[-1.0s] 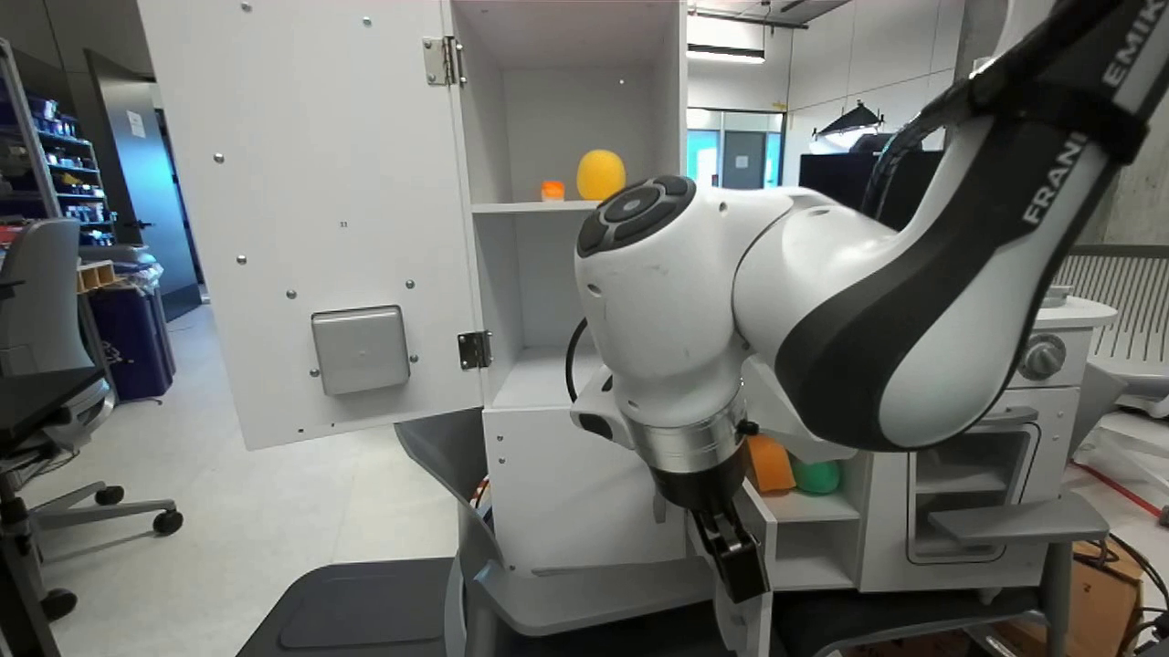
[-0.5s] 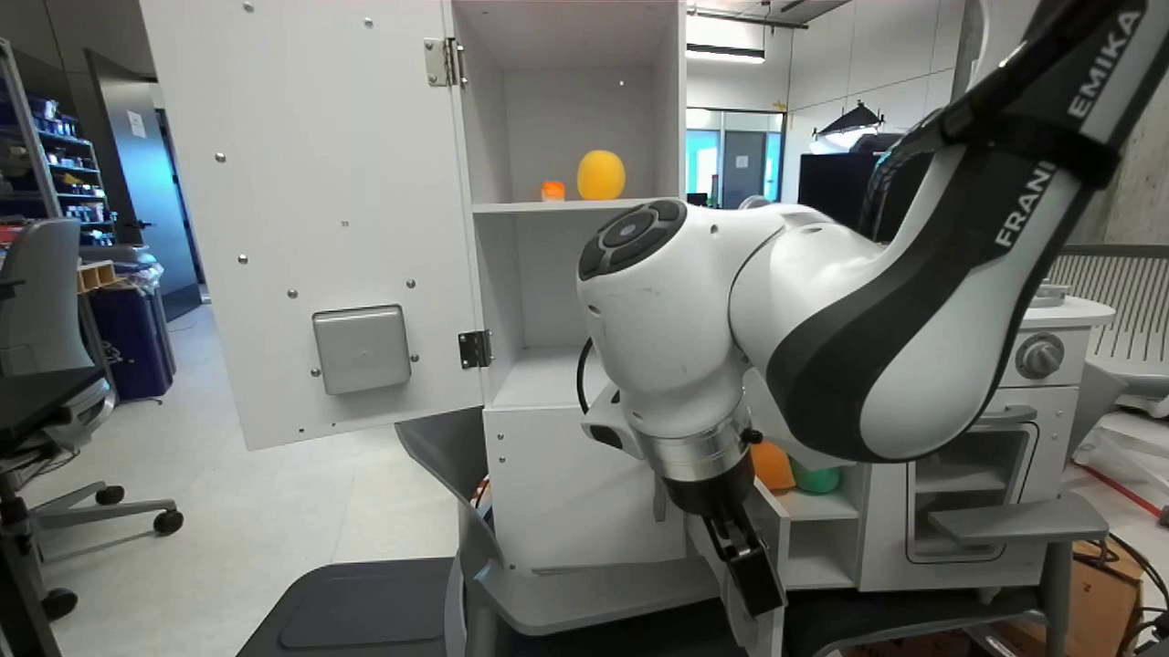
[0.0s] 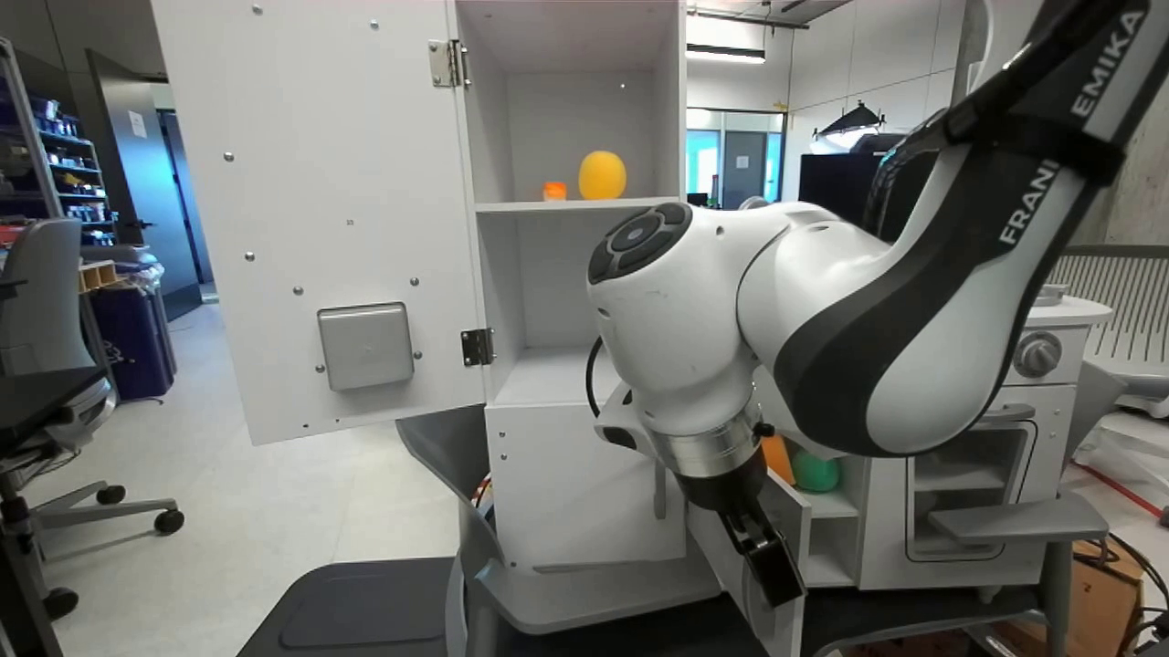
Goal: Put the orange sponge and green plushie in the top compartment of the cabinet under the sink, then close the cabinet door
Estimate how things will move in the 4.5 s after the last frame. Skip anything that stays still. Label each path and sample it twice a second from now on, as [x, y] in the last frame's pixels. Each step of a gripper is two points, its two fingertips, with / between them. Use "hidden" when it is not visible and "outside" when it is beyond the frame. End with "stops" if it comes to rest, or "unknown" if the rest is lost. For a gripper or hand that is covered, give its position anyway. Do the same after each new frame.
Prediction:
small white cabinet door: [747, 524] [769, 507] [781, 490] [778, 475] [775, 460] stops
gripper: [727, 508]/[769, 583] [740, 495]/[788, 562] [797, 423]/[838, 479] [841, 405]/[879, 463] [841, 376]/[879, 434] [890, 334]/[931, 395] [1000, 344]/[1031, 402] [1076, 248]/[1115, 256] outside unknown

